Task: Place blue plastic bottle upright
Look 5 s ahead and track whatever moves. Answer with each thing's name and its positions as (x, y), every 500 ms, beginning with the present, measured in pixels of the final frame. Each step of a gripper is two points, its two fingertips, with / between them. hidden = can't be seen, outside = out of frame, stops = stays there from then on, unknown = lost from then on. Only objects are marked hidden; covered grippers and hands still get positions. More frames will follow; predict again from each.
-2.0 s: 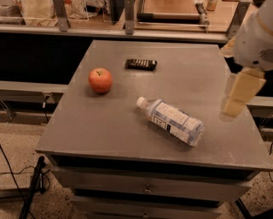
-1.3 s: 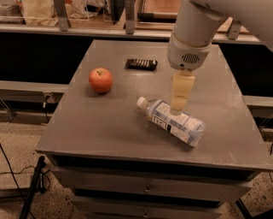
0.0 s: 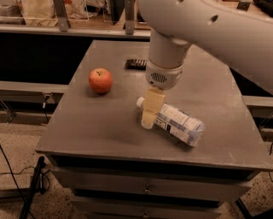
clear plastic bottle with blue label: (172, 121) (172, 121) (172, 121) (172, 121) (172, 121) (172, 121) (172, 121) (173, 121) (176, 118) (179, 116) (179, 116)
robot gripper with yellow fingers: (146, 126)/(162, 77) (140, 131)/(157, 83) (139, 132)/(157, 86) (140, 132)/(159, 86) (143, 128)/(164, 84) (146, 126)/(169, 83) (148, 127)/(171, 86) (151, 126)/(171, 90) (155, 121)/(169, 98) (158, 117)/(168, 102) (159, 118)/(169, 101)

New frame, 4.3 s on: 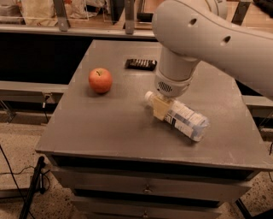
clear plastic bottle with blue label: (178, 116) (179, 116) (185, 98) (189, 86) (187, 73) (183, 55) (179, 36) (170, 34) stops
robot gripper with yellow fingers: (158, 117)/(168, 102) (159, 118)/(169, 101) (162, 101)/(173, 83) (165, 90)/(176, 71) (164, 76)/(173, 58) (163, 55)/(171, 38) (163, 32)/(170, 18) (155, 28)/(165, 14) (154, 28)/(164, 14) (157, 30)/(166, 15) (159, 33)/(167, 16)

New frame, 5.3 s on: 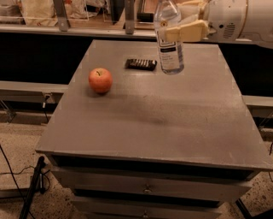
clear plastic bottle with blue label: (169, 34) (170, 38) (173, 50) (176, 66) (174, 79) (173, 86) (174, 90) (175, 89) stops
robot gripper with yellow fingers: (160, 35)/(168, 17) (161, 39)/(169, 21) (165, 52)/(173, 32) (168, 69)/(177, 49) (167, 82)/(174, 62) (166, 90)/(174, 69) (167, 94)/(176, 73) (174, 106)/(187, 67) (180, 118)/(197, 60) (190, 118)/(208, 64) (200, 118)/(218, 67)

